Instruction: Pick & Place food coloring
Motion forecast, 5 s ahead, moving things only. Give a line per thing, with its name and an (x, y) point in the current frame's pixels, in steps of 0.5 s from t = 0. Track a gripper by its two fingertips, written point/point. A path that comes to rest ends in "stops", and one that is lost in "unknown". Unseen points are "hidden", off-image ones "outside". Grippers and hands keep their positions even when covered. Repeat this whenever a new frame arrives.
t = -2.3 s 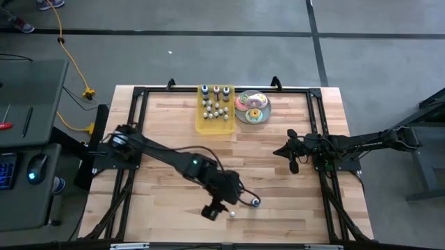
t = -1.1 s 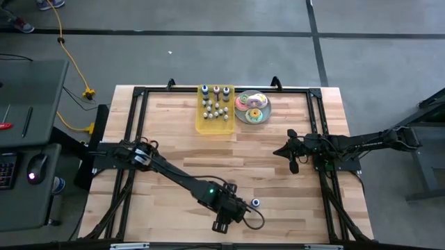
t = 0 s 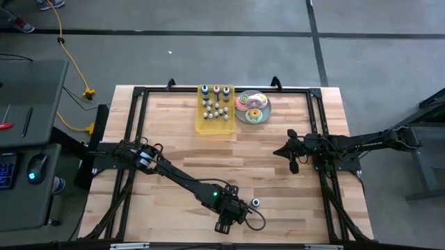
left gripper: (227, 218)/(239, 210) (227, 218)/(239, 211) (229, 216)/(235, 212) (229, 215)/(235, 211) (228, 209)/(233, 206) (223, 179)/(229, 175) (218, 142)/(223, 138) (214, 119)/(219, 115) (205, 120)/(210, 116) stops

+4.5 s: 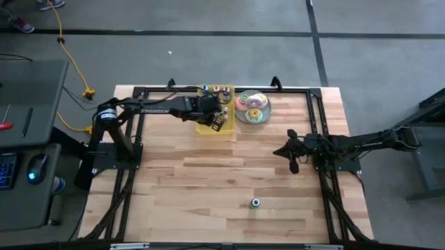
left gripper: (207, 122)/(211, 119) (204, 122)/(209, 119) (203, 123)/(208, 119) (202, 123)/(207, 119) (202, 123)/(207, 119) (200, 124)/(209, 117) (199, 123)/(211, 115) (201, 122)/(212, 112) (206, 127)/(216, 116) (225, 155)/(233, 142) (238, 192)/(246, 179)

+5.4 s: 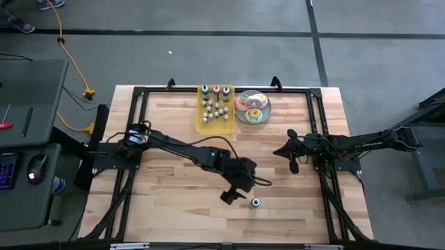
large dark food coloring bottle: (254, 203) (254, 203) (254, 203) (254, 203) (254, 203) (255, 202) (256, 197) (257, 193) (245, 179) (231, 174) (221, 148)
left gripper: (246, 199)/(254, 187) (247, 206)/(256, 195) (250, 209)/(259, 198) (253, 210)/(262, 199) (254, 209)/(262, 199) (254, 206)/(261, 197) (254, 201)/(262, 193) (254, 196)/(263, 188) (245, 182)/(253, 174) (232, 177)/(238, 169) (221, 151)/(225, 141)

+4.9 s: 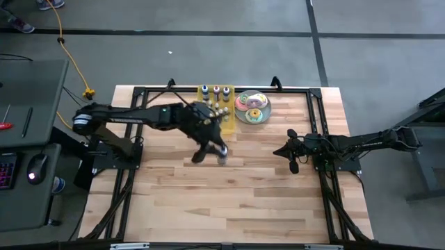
large dark food coloring bottle: (222, 155) (213, 123) stops
left gripper: (223, 157)/(227, 147) (213, 126)/(215, 116) (215, 126)/(216, 117) (217, 127)/(218, 118) (218, 128)/(219, 119) (218, 126)/(218, 117) (220, 125)/(219, 114) (220, 119)/(218, 106) (209, 123)/(208, 109) (190, 141)/(192, 129) (179, 141)/(180, 132)

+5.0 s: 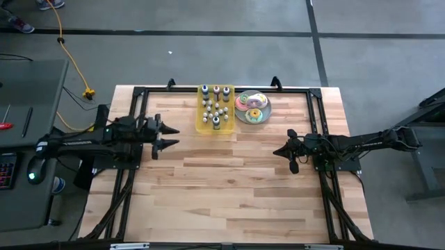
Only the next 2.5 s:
left gripper: (179, 141)/(180, 132) (175, 142)/(175, 140) (175, 140)/(175, 138) (177, 140)/(177, 138) stops

